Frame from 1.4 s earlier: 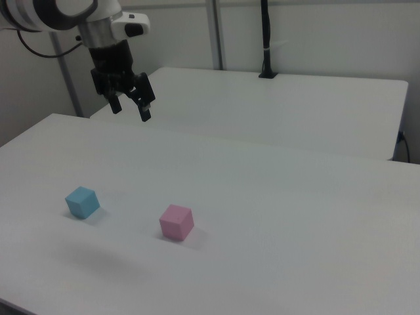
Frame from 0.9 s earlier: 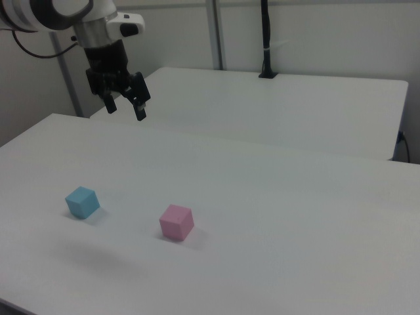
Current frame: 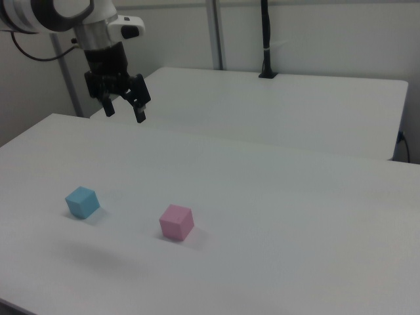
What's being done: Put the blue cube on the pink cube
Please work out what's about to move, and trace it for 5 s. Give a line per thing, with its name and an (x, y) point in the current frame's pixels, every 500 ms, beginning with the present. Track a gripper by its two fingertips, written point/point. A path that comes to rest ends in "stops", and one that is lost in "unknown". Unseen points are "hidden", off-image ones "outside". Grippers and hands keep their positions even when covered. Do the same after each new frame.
blue cube: (83, 203) (83, 203) (83, 203) (83, 203) (83, 203) (84, 202) (85, 202) (86, 201) (109, 185) (138, 172) (163, 184)
gripper: (141, 121)/(113, 115) (132, 131)/(98, 130) (108, 153)/(73, 153) (87, 171)/(56, 166) (85, 189)/(61, 184) (90, 195)/(70, 190) (90, 199)/(71, 193) (90, 201)/(78, 198) (109, 179)/(96, 177) (148, 170)/(132, 168) (174, 186)/(157, 183)

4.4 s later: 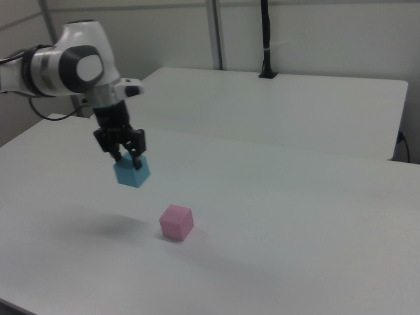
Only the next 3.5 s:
blue cube: (132, 170) (162, 183) (165, 191) (169, 199) (171, 204) stops
gripper: (139, 168)/(123, 167) (172, 182)/(154, 180) (180, 197)/(163, 195) (180, 201)/(162, 198) (183, 195)/(157, 189) (159, 143)/(134, 135) (150, 114)/(124, 101) (168, 116)/(139, 106)

